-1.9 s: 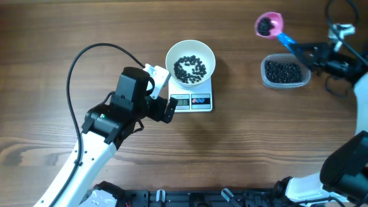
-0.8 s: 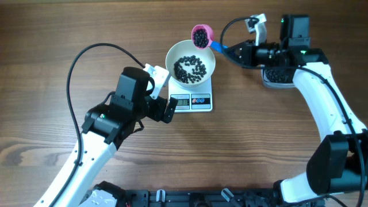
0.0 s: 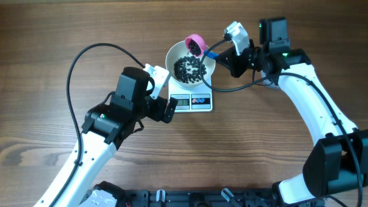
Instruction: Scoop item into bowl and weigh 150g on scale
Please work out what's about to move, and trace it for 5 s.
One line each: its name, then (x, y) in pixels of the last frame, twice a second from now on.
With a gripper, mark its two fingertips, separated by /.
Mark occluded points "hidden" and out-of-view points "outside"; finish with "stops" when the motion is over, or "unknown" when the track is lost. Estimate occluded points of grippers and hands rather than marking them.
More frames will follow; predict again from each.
pink scoop with blue handle: (200, 48) (198, 51) (200, 47) (197, 46) (191, 42) (235, 7) (299, 51) (296, 60) (294, 67) (289, 67) (285, 68)
robot's right gripper: (218, 58)/(219, 57) (214, 61)/(216, 60) (217, 58)/(218, 57) (215, 59)/(216, 57) (208, 55)/(209, 53) (254, 23)/(255, 22) (304, 66)/(305, 66) (300, 75)/(301, 75) (299, 77)/(301, 77) (290, 80)/(291, 80) (286, 80)/(288, 79)

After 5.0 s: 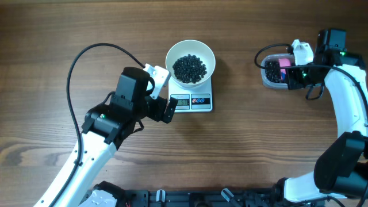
pink scoop with blue handle: (285, 68) (286, 70) (286, 71) (286, 73) (285, 71) (292, 70) (305, 65) (299, 47) (256, 40) (217, 37) (198, 49)
robot's right gripper: (286, 80)/(288, 79) (288, 81)/(290, 81) (290, 82)/(291, 82) (294, 82)/(295, 82) (293, 80)/(294, 80) (303, 79)/(304, 80) (318, 74)/(318, 75) (313, 61)/(313, 62) (271, 46)/(271, 47) (234, 50)/(235, 51) (214, 60)/(215, 59)

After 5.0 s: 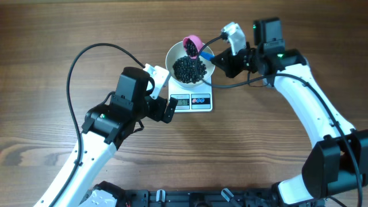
pink scoop with blue handle: (198, 49) (198, 50) (192, 45) (221, 30) (253, 22) (297, 40) (296, 56) (294, 60) (297, 65) (293, 67) (289, 68)
robot's right gripper: (214, 60)/(215, 59) (215, 61)/(216, 59) (209, 57)/(210, 55) (209, 60)/(210, 59) (276, 43)/(278, 42) (300, 60)/(302, 60) (300, 68)/(302, 68) (300, 72)/(302, 72) (302, 75)/(304, 75) (300, 76)/(302, 76) (293, 76)/(295, 76)

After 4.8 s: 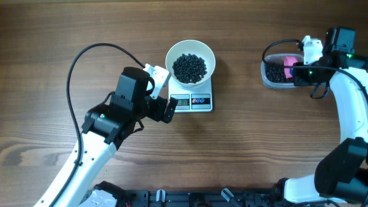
pink scoop with blue handle: (291, 68) (286, 68) (283, 69) (282, 71) (281, 73) (282, 74) (281, 72) (281, 71) (289, 71) (288, 68) (294, 63)
robot's right gripper: (296, 75)/(297, 75) (289, 78)/(290, 78) (287, 78)/(289, 78) (286, 81)/(288, 81) (284, 84)/(285, 84) (289, 84)/(291, 84) (287, 80)/(288, 80) (288, 79)/(289, 79) (297, 79)/(298, 80) (298, 76)/(299, 77) (305, 71)/(306, 72)

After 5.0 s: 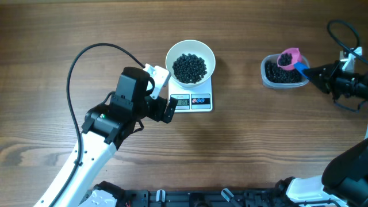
pink scoop with blue handle: (294, 63) (278, 45) (235, 34) (207, 41) (201, 45) (198, 48) (195, 44) (196, 48) (197, 50) (219, 51) (256, 55)
robot's right gripper: (305, 71)/(306, 72) (294, 58)/(294, 59) (250, 46)/(250, 47) (223, 54)/(224, 53) (214, 60)/(215, 59) (215, 59)/(217, 58) (211, 61)/(212, 60) (210, 55)/(211, 54) (209, 49)/(210, 48) (211, 43)/(212, 42) (295, 51)/(297, 51)

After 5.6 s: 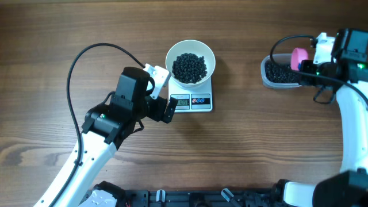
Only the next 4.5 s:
pink scoop with blue handle: (300, 61) (293, 58) (290, 57) (289, 66) (286, 66) (279, 68) (281, 72) stops
robot's right gripper: (303, 73)/(305, 73) (297, 70)/(299, 70) (295, 72)/(296, 71) (295, 79)/(296, 78) (289, 81)/(290, 81) (279, 82)/(280, 82) (281, 81)/(283, 81) (283, 82)/(284, 82) (285, 83)/(287, 83) (291, 82)/(292, 82)

